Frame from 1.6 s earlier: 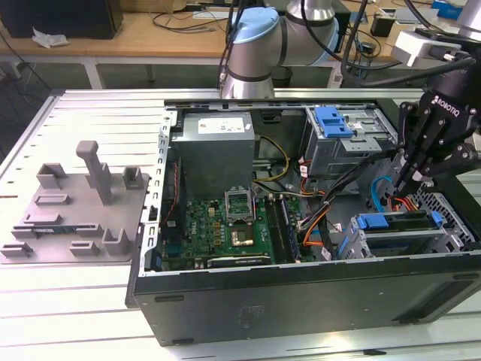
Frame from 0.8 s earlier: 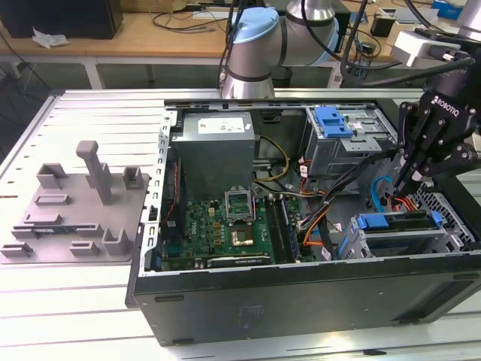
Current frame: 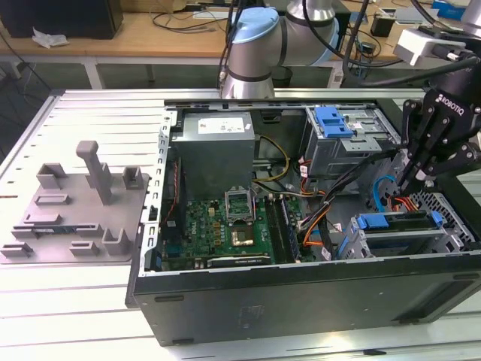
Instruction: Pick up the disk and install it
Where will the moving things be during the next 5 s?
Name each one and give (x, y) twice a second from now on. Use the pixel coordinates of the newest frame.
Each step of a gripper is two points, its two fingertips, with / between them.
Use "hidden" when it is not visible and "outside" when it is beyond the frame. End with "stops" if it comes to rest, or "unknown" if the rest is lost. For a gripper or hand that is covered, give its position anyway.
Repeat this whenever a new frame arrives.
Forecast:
gripper: (407, 188)/(409, 191) (409, 189)/(411, 192) (408, 194)/(410, 197) (409, 202)/(411, 206) stops

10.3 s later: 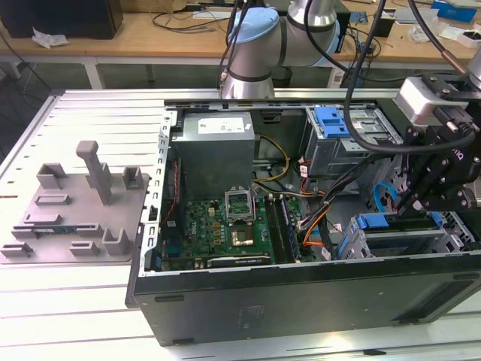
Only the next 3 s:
gripper: (404, 210)/(406, 214) (404, 211)/(406, 215) (403, 212)/(405, 216) (402, 207)/(409, 219) (403, 201)/(412, 217) (400, 196)/(409, 213) (404, 185)/(411, 195)

